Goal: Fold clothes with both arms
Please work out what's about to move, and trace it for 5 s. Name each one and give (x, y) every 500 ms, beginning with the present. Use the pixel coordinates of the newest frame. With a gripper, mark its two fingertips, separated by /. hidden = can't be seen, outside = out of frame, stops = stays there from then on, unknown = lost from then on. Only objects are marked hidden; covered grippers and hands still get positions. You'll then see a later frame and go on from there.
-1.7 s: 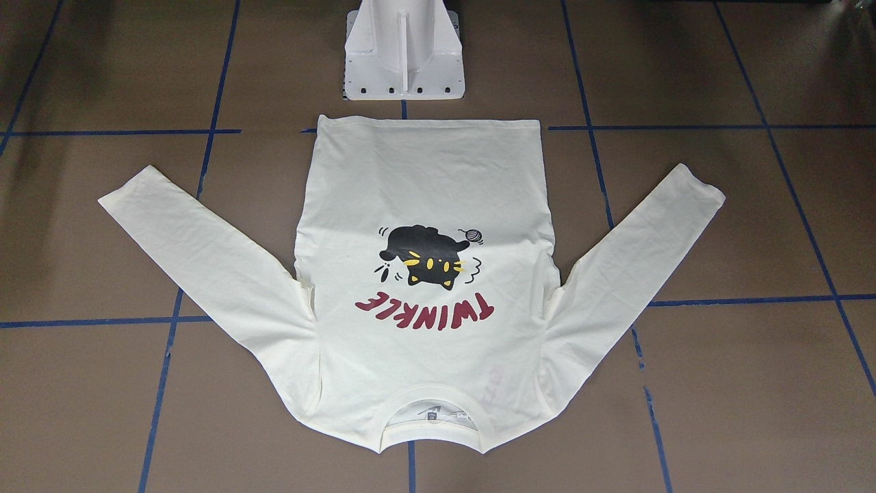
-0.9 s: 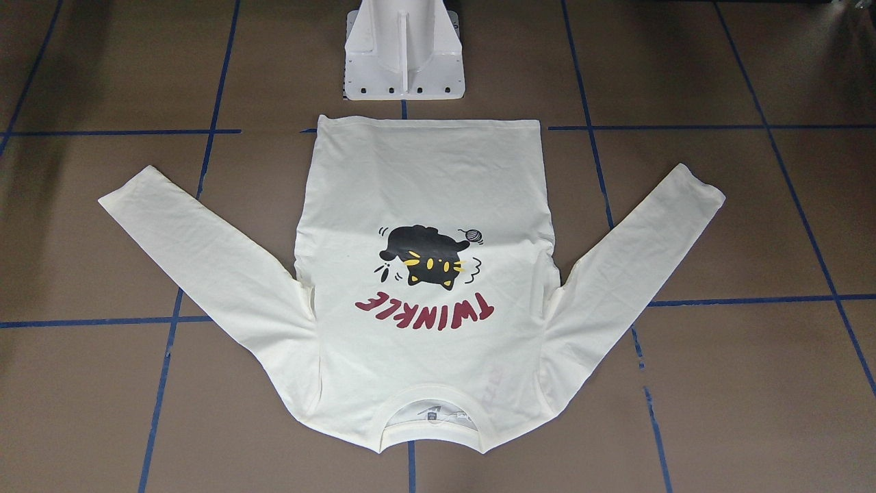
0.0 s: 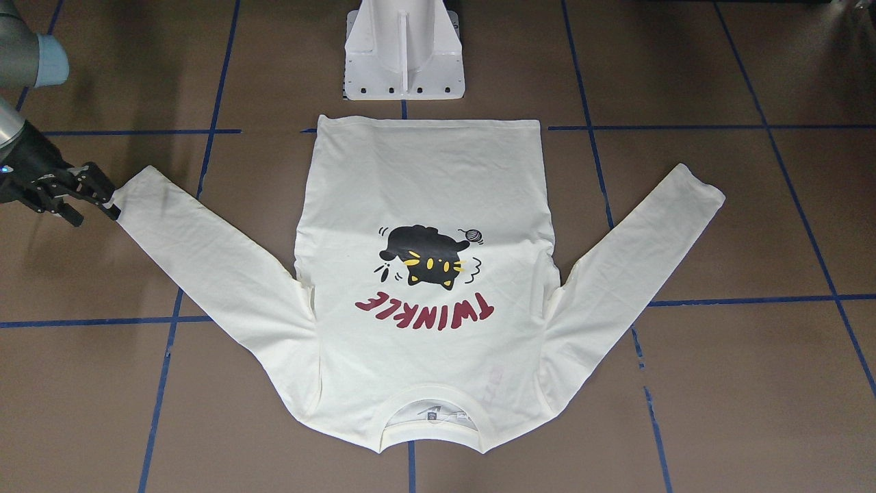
white long-sleeve cat shirt: (422, 285) (422, 285) (422, 285) (422, 285) (423, 285) (425, 285) (430, 286) (444, 288) (454, 289) stops
robot's right gripper: (115, 219)/(78, 225) (116, 199)/(87, 202) (119, 197)/(94, 199) (116, 199)/(99, 201) (112, 202)/(112, 202) (127, 202)/(127, 202) (202, 215)/(202, 215) (332, 239)/(332, 239) (482, 270)/(482, 270) (537, 276)/(537, 276) (567, 273)/(530, 276)

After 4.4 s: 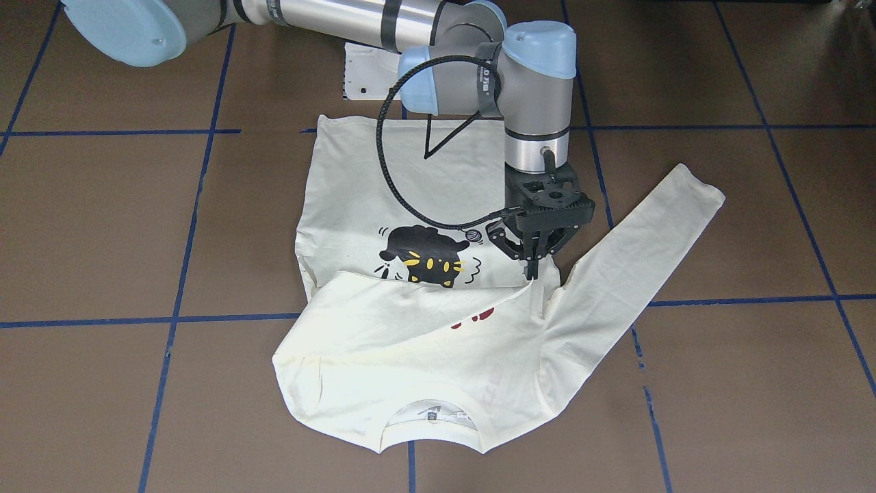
robot's left gripper: outside outside outside (866, 253)/(805, 227) (778, 233)/(727, 210) (724, 196)/(683, 173) (708, 186)/(670, 163) (700, 185)/(669, 166) (692, 184)/(665, 167) (682, 182)/(679, 180) (686, 193)/(685, 193)
robot's right gripper: (531, 277)/(531, 277) (563, 273)/(534, 275) (544, 284)/(479, 287) (358, 305)/(286, 321) (129, 283)/(54, 312) (32, 218)/outside (15, 206)/outside (7, 204)/outside (2, 203)/outside stops

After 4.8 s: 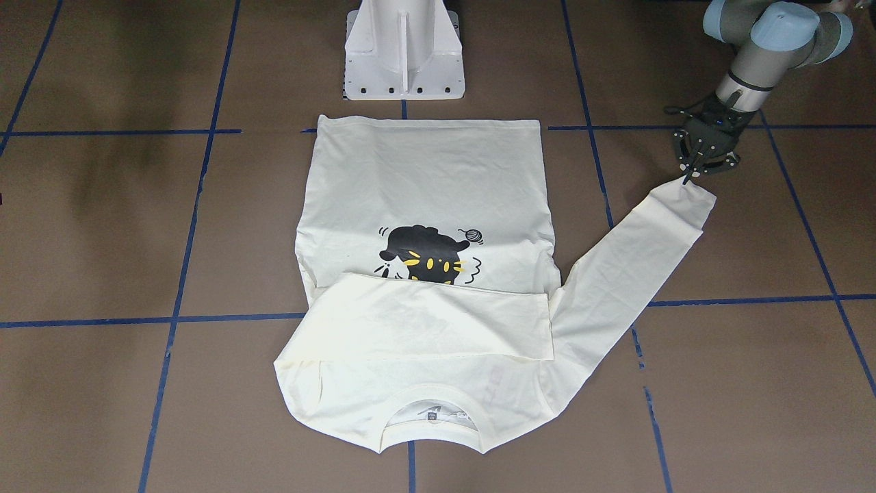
white long-sleeve cat shirt: (456, 289) (449, 289) (442, 290) (435, 290) stops
robot's left gripper: (682, 183)/(681, 183) (693, 230)/(692, 230) (658, 281)/(657, 280) (490, 309)/(488, 309) (379, 266)/(377, 266) (351, 263)/(349, 262) (339, 259)/(303, 246) (405, 276)/(351, 254) (575, 305)/(515, 275) (696, 327)/(628, 293) (709, 323)/(640, 290)
robot's right gripper: outside outside outside outside outside outside outside (69, 216)/outside (226, 223)/(163, 251) (354, 250)/(298, 267) (399, 275)/(352, 284)

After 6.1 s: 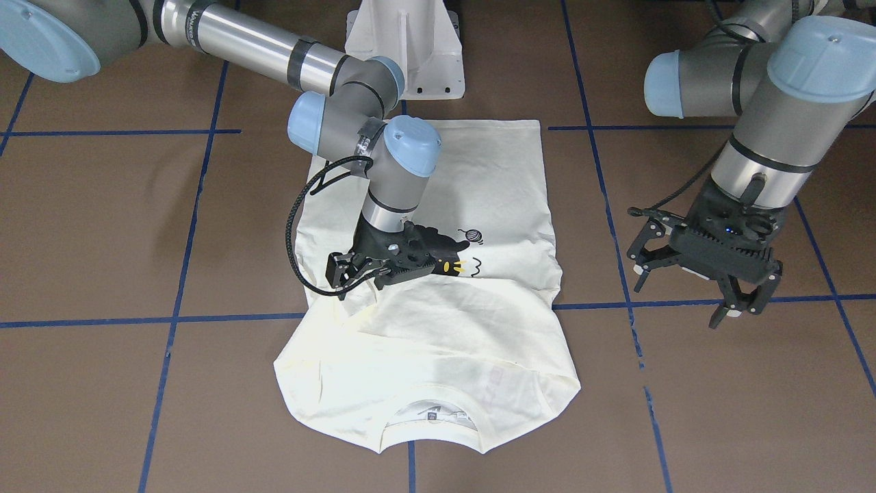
robot's left gripper: (708, 323)/(640, 290) (708, 323)/(640, 290) (706, 321)/(638, 290) (699, 314)/(633, 285) (653, 254)/(597, 234) (598, 181)/(550, 168) (560, 138)/(523, 135) (538, 124)/(521, 124) stops
robot's right gripper: (377, 287)/(342, 297) (358, 296)/(323, 306) (302, 318)/(263, 331) (319, 282)/(265, 299) (350, 190)/(294, 200) (361, 128)/(315, 131) (356, 96)/(315, 99) stops

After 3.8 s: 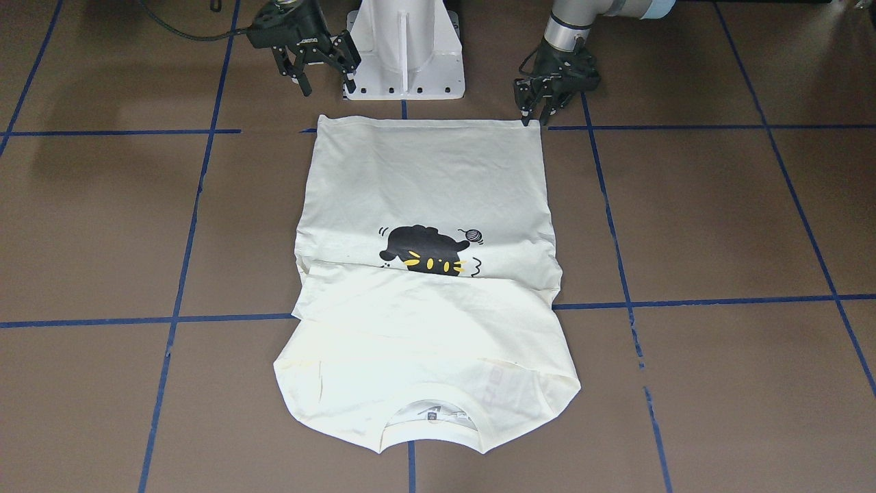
robot's left gripper: (541, 124)/(524, 124) (542, 123)/(526, 124) (540, 121)/(525, 122) (538, 122)/(525, 123) (530, 121)/(529, 121) (524, 116)/(524, 116) (523, 114)/(522, 114) (523, 113)/(522, 113) stops
robot's right gripper: (352, 93)/(311, 96) (349, 94)/(309, 97) (349, 95)/(308, 97) (348, 95)/(308, 97) (348, 96)/(307, 98) (333, 105)/(303, 101) (328, 116)/(305, 111) (336, 118)/(317, 115) (336, 124)/(318, 120) (332, 127)/(319, 124) (322, 126)/(321, 126)

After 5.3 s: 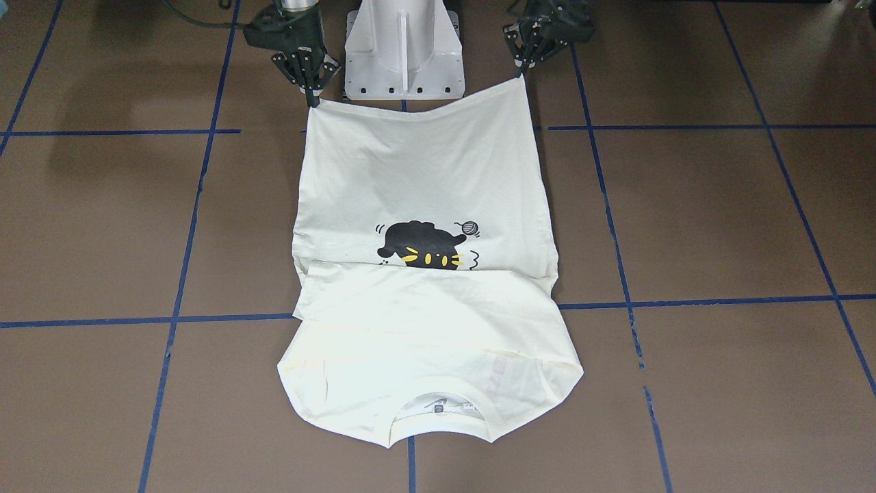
white long-sleeve cat shirt: (427, 274) (424, 247) (422, 219) (422, 220) (427, 255) stops
robot's left gripper: (517, 75)/(517, 75) outside (529, 28)/(529, 28) (549, 130)/(548, 130) (564, 227)/(563, 226) (562, 274)/(561, 274) (558, 287)/(558, 287) (566, 283)/(551, 281) (587, 245)/(538, 233) (562, 204)/(522, 192) (541, 189)/(508, 181)
robot's right gripper: (315, 106)/(314, 106) (282, 24)/(281, 24) (290, 46)/(289, 46) (288, 146)/(288, 145) (286, 239)/(286, 239) (286, 279)/(285, 279) (298, 290)/(298, 290) (302, 295)/(287, 292) (303, 292)/(253, 290) stops

